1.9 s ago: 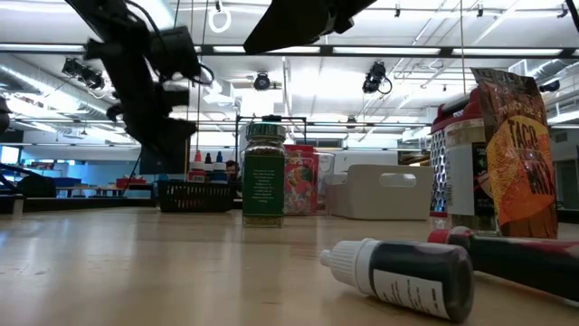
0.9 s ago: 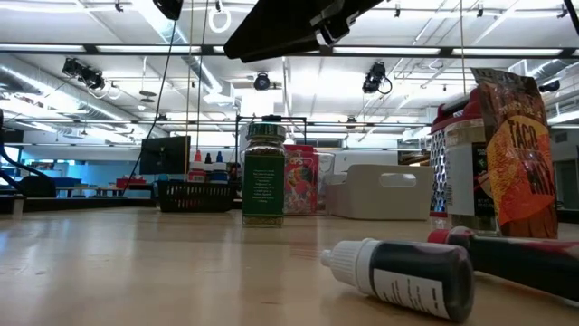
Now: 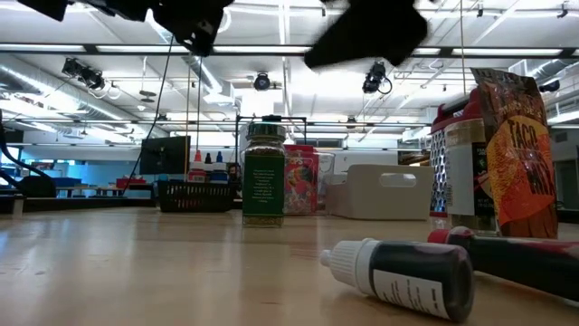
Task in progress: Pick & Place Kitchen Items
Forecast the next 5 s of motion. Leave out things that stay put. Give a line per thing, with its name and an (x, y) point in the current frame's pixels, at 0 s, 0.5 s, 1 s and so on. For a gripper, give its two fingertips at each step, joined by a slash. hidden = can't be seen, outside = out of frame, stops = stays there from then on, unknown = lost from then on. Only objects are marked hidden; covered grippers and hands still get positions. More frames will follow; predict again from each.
taco seasoning pouch: (516, 156) (572, 158) (570, 161) hidden hidden (562, 157) stops
dark bottle with red cap: (516, 260) (516, 260) (516, 260) (515, 259) (504, 254) (434, 233) (274, 164) (227, 114) (217, 100) (214, 98) (199, 129)
robot's left gripper: outside (232, 10)/outside (231, 11)/outside (230, 14)/outside (231, 11)/outside (231, 11)/outside (226, 64)/(205, 49) (227, 71)/(195, 55) (211, 94)/(184, 85) (205, 91)/(191, 86) (197, 120)/(184, 118)
robot's right gripper: (314, 3)/(304, 63) (492, 132)/(456, 172) outside (558, 243)/(524, 264) (545, 294)/(518, 286) (401, 251)/(402, 250) (264, 169)/(270, 172) (206, 111)/(213, 117) (197, 97)/(204, 104) (191, 92)/(202, 102) (202, 110)/(222, 127)

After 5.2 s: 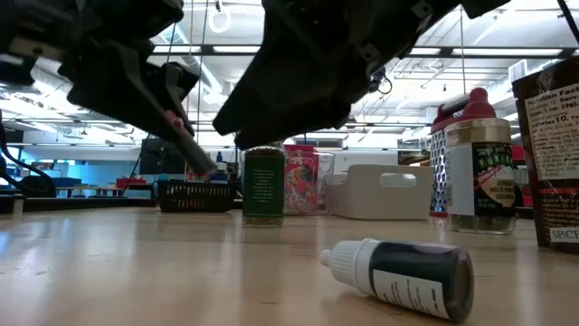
dark bottle with red cap: (189, 147) (192, 120) (168, 120) (157, 142) (110, 194) (99, 206) (99, 206) (97, 206) (97, 206) (132, 174) (170, 155)
robot's left gripper: (190, 138)/(176, 137) (191, 112)/(185, 116) (162, 105)/(163, 107) (162, 151)/(167, 153) (167, 148)/(175, 148) (145, 176)/(151, 176) (122, 194)/(130, 195) (111, 211)/(118, 214) (114, 211)/(119, 211) (148, 166)/(153, 166) (182, 145)/(187, 144)

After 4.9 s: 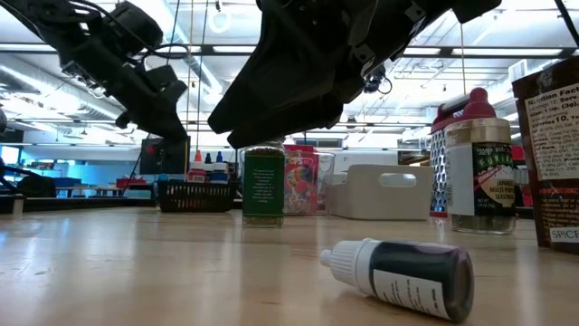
dark bottle with red cap: (168, 151) (179, 172) hidden hidden hidden hidden hidden hidden hidden hidden hidden
dark dropper bottle with white cap: (403, 275) (403, 275) (403, 275) (403, 275) (403, 275) (403, 275) (403, 275) (403, 271) (405, 258) (406, 281) (367, 273)
robot's left gripper: (181, 140)/(186, 138) (183, 161)/(191, 161) (186, 163)/(197, 164) (203, 128)/(209, 123) (204, 98)/(208, 90) stops
robot's right gripper: (216, 127)/(233, 142) (214, 125)/(231, 141) (214, 125)/(232, 141) (248, 159)/(257, 173) (353, 73)/(310, 133) outside/(384, 97) (472, 145)/(290, 139) (468, 244)/(294, 206) outside/(313, 281) outside/(317, 288) outside/(337, 300)

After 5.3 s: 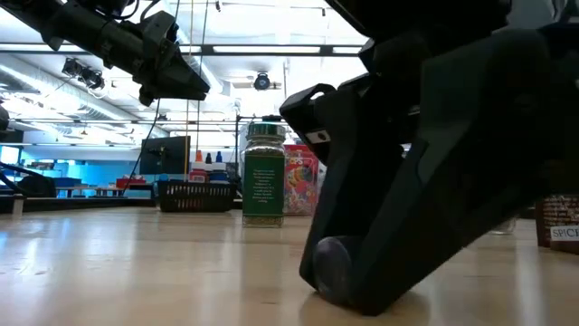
dark dropper bottle with white cap: (344, 268) (273, 201) (250, 116) (249, 71) (249, 71) (249, 76) (248, 86) (250, 85) (242, 88) (210, 114) (178, 140)
robot's left gripper: (205, 97)/(208, 90) (206, 91)/(211, 84) (211, 87)/(212, 73) (232, 67)/(230, 47) (233, 65)/(231, 44) (234, 72)/(232, 49) (245, 99)/(248, 72) (247, 89)/(248, 79) (249, 88)/(250, 78) (245, 104)/(247, 96) (192, 132)/(198, 130)
robot's right gripper: (349, 305)/(314, 285) (250, 203)/(242, 195) (232, 92)/(233, 86) (230, 57)/(233, 51) (231, 62)/(234, 55) (231, 65)/(234, 58) (232, 82)/(234, 75) (233, 86)/(235, 79) (233, 90)/(236, 78) (241, 84)/(248, 68) (241, 71)/(249, 56)

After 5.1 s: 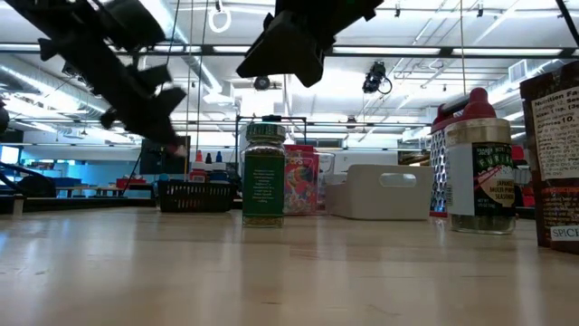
dark dropper bottle with white cap: (172, 145) (172, 168) hidden hidden hidden hidden hidden hidden hidden hidden hidden
green-labelled spice jar: (264, 176) (264, 176) (264, 176) (265, 176) (269, 176) (272, 173) (272, 159) (272, 146) (309, 124) (365, 128) (370, 172)
robot's left gripper: (174, 143)/(180, 142) (167, 163)/(176, 165) (178, 156)/(188, 157) (197, 128)/(204, 125) stops
robot's right gripper: (240, 72)/(248, 57) (216, 70)/(223, 64) (206, 63)/(215, 64) (229, 107)/(240, 106) (237, 129)/(252, 139) (256, 148)/(269, 154) (257, 148)/(267, 155) (239, 130)/(252, 139) (285, 80)/(297, 87) (350, 119)/(365, 116) (353, 160)/(369, 160)

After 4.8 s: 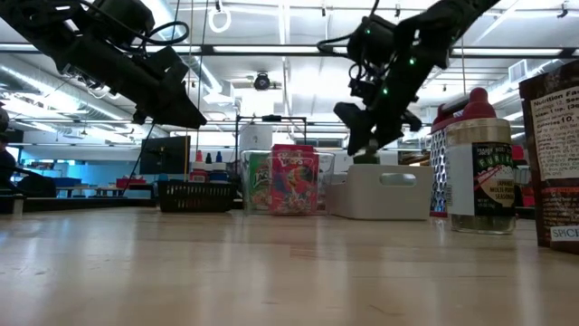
green-labelled spice jar: (366, 167) (375, 179) (379, 184) stops
furikake seasoning jar with tan lid: (479, 176) (479, 176) (479, 176) (479, 176) (479, 176) (479, 176) (480, 176) (481, 176) (482, 177) (436, 147) (365, 102)
robot's right gripper: (349, 154)/(365, 154) (364, 173)/(382, 173) (360, 172)/(378, 173) (340, 120)/(356, 125) (326, 67)/(330, 85) (322, 60)/(326, 76) (327, 36)/(327, 56) (420, 97)/(404, 119) (467, 159)/(457, 169) (435, 139)/(429, 154) (342, 72)/(350, 87)

